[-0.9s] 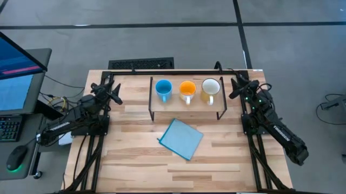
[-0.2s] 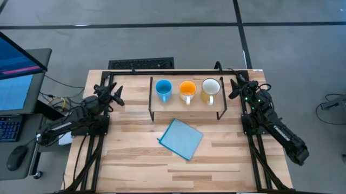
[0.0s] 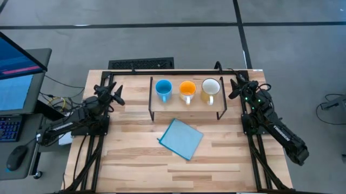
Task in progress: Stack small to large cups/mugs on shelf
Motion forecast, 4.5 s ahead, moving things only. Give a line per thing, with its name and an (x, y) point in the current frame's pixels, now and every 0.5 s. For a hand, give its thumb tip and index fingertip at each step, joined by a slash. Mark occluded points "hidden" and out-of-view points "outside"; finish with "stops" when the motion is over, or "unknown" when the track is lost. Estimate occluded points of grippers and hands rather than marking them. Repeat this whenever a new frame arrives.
human hand: outside outside outside outside outside outside outside (5, 156)/(16, 145) (3, 159)/(15, 147) (3, 163)/(12, 151)

